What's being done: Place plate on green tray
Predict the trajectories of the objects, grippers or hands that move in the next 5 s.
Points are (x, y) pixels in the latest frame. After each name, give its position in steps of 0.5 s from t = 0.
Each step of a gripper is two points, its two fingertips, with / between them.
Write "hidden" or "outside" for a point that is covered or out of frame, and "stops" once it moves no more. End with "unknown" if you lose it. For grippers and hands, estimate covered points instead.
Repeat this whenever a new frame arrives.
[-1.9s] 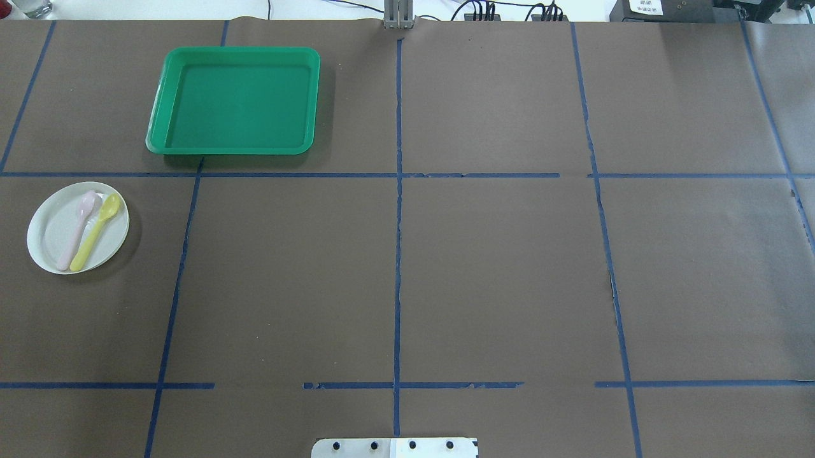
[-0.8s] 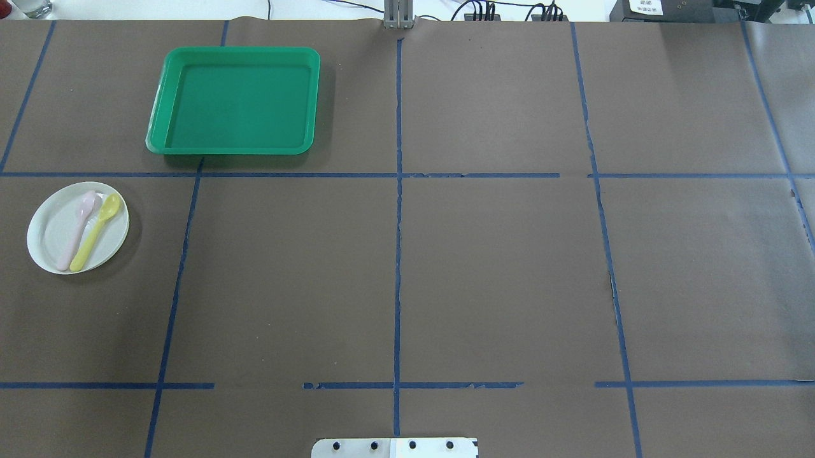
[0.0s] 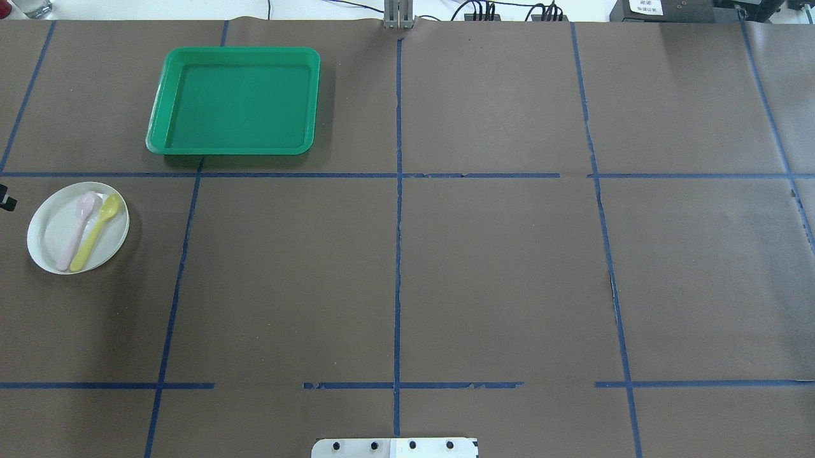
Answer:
white plate: (78, 228) (78, 228) (78, 228) (78, 227) (79, 226) (80, 224) (80, 216) (119, 172) (169, 127) (203, 107) (226, 99)
pink plastic spoon: (78, 229) (78, 229) (78, 229) (78, 229) (81, 227) (84, 225) (86, 217) (125, 173) (172, 126) (204, 106) (226, 98)
yellow plastic spoon: (96, 232) (96, 232) (96, 232) (96, 231) (98, 230) (101, 229) (102, 219) (141, 173) (190, 125) (221, 104) (242, 95)
robot's left gripper: outside/(10, 204) outside/(29, 216) (3, 221)/(44, 223) (22, 226)/(48, 228) (38, 227)/(39, 227) (30, 219)/(31, 219) (30, 215)/(31, 215) (68, 178)/(69, 178) (123, 138)/(124, 138) (166, 122)/(167, 121) (188, 119)/(189, 118)

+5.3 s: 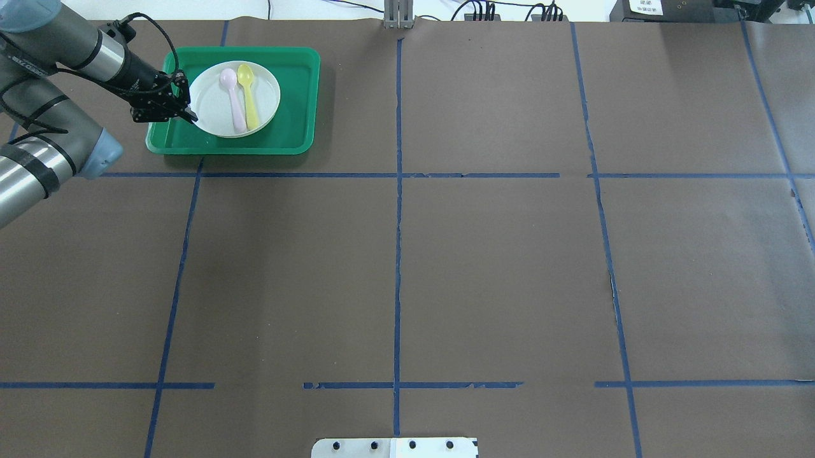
robot's left gripper: (193, 121)/(194, 120) (195, 123)/(196, 122) (181, 131)/(202, 114) (157, 122)/(189, 96) (109, 114)/(142, 88) (18, 117)/(53, 101) outside outside outside outside outside

